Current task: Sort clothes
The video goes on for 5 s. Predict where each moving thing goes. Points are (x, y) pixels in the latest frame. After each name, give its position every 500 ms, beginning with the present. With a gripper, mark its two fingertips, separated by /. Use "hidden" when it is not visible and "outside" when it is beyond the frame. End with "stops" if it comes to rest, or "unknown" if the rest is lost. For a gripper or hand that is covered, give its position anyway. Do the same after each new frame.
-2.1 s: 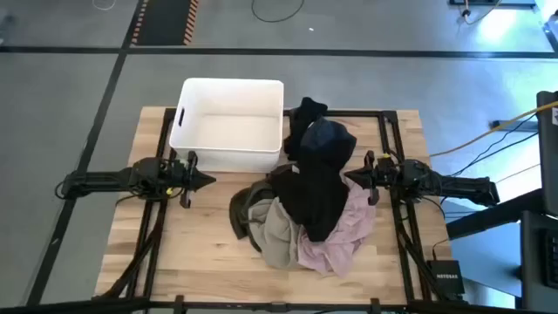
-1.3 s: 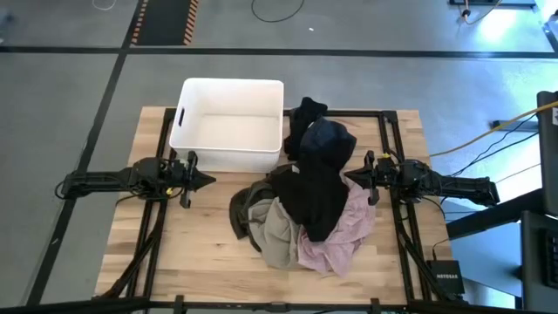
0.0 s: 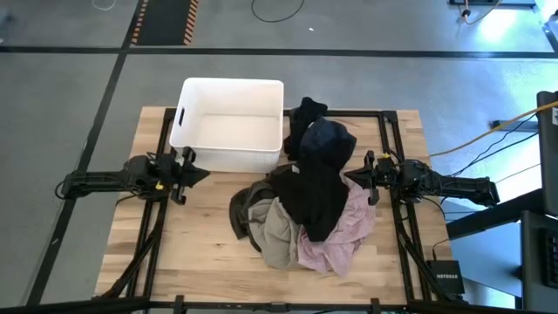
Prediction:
black garment: (312, 194) (312, 194) (312, 194) (312, 194) (312, 194) (312, 194) (312, 194) (313, 194) (314, 190) (313, 170) (295, 133)
robot's left gripper: (211, 174)/(211, 174) (197, 167)/(197, 167) (225, 143)/(225, 143) (275, 163)/(275, 163) (302, 185)/(302, 185) (306, 191)/(304, 204) (306, 197)/(303, 215) (308, 202)/(305, 217) (319, 203)/(319, 204) (314, 162)/(315, 163) (283, 100)/(284, 101)
robot's right gripper: (344, 175)/(344, 174) (344, 175)/(344, 174) (344, 174)/(344, 173) (345, 174)/(345, 174) (355, 165)/(354, 164) (351, 168)/(351, 167) stops

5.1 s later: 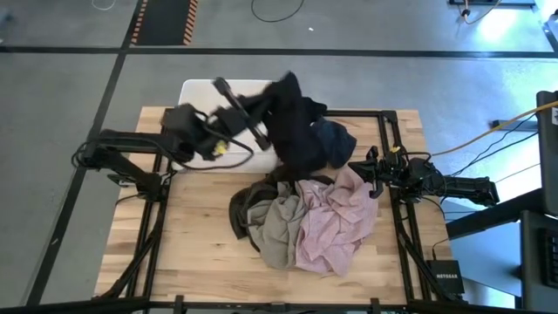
black garment: (290, 125) (247, 88) (202, 74) (229, 98) (240, 127) stops
robot's left gripper: (273, 88)/(274, 89) (206, 37)/(207, 38) (165, 20)/(167, 21) (214, 58)/(216, 59) (220, 79)/(226, 85) (244, 121)/(248, 131) (273, 161)/(273, 173) (300, 177)/(300, 189) (285, 201)/(282, 212) (292, 208)/(288, 220) (288, 208)/(285, 220)

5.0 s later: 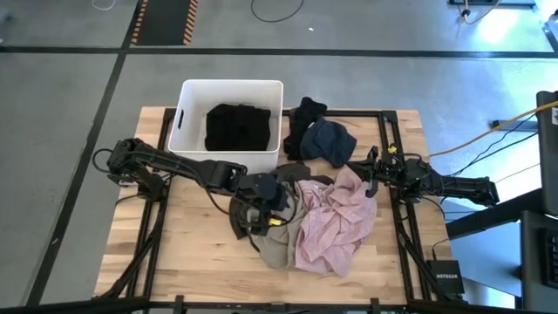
beige garment: (276, 228) (276, 228) (276, 228) (282, 225) (299, 187) (253, 117) (228, 95) (228, 108) (229, 120) (231, 129) (233, 128)
robot's left gripper: (288, 208)/(285, 220) (290, 210)/(286, 221) (283, 212)/(279, 223) (291, 202)/(291, 203) (297, 162)/(297, 163) (239, 67)/(240, 68) (160, 14)/(161, 15) (212, 29)/(212, 29) (223, 57)/(224, 58) (214, 88)/(221, 95) (243, 116)/(247, 129)

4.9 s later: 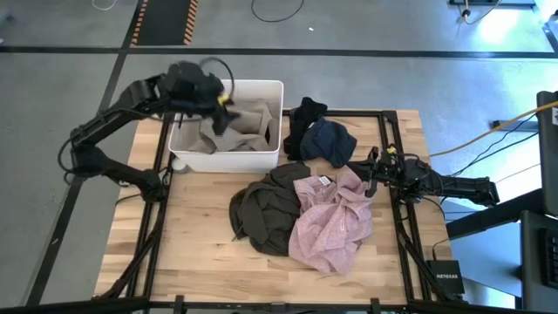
pink shirt: (332, 220) (332, 220) (332, 220) (331, 221) (332, 213) (332, 206) (297, 161) (255, 116) (234, 108) (242, 129) (236, 123)
robot's left gripper: (235, 105)/(241, 116) (280, 173)/(278, 189) (311, 198)/(309, 213) (314, 208)/(312, 221) (309, 206)/(309, 207) (316, 185)/(316, 185) (288, 118)/(288, 119) (218, 46)/(218, 46) (195, 40)/(195, 40) (234, 109)/(234, 109) (231, 127)/(234, 130)

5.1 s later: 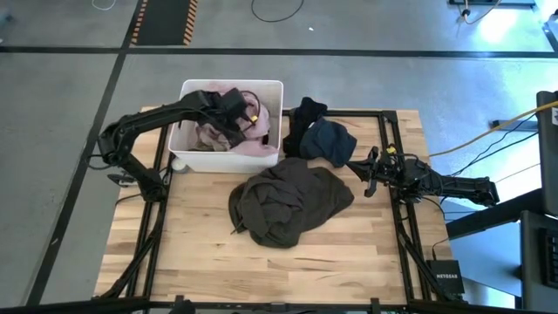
robot's left gripper: (230, 124)/(233, 130) (237, 111)/(243, 122) (251, 150)/(252, 162) (240, 119)/(246, 130) (245, 108)/(252, 121) (280, 143)/(282, 159) (318, 138)/(321, 152) (316, 137)/(318, 149) (302, 144)/(304, 154) (307, 140)/(309, 149) (308, 146)/(308, 147)

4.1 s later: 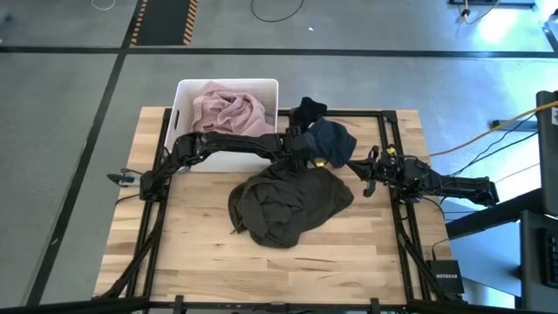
navy blue garment: (328, 142) (326, 142) (324, 142) (323, 142) (282, 107) (253, 106) (243, 114) (240, 115) (237, 117) stops
robot's left gripper: (302, 144)/(304, 155) (307, 141)/(309, 149) (310, 145)/(310, 145) (317, 117)/(317, 117) (280, 71)/(280, 71) (226, 61)/(226, 61) (215, 82)/(216, 84) (219, 82)/(228, 92) (241, 100)/(247, 114) (254, 132)/(258, 146) (249, 131)/(252, 145)
robot's right gripper: (346, 163)/(346, 162) (346, 163)/(346, 162) (346, 163)/(347, 162) (347, 162)/(347, 162) (347, 163)/(347, 162) (347, 163)/(347, 162) (347, 162)/(347, 162) (346, 164)/(346, 164) (346, 166)/(346, 164) (349, 150)/(354, 140) (331, 137)/(338, 127)

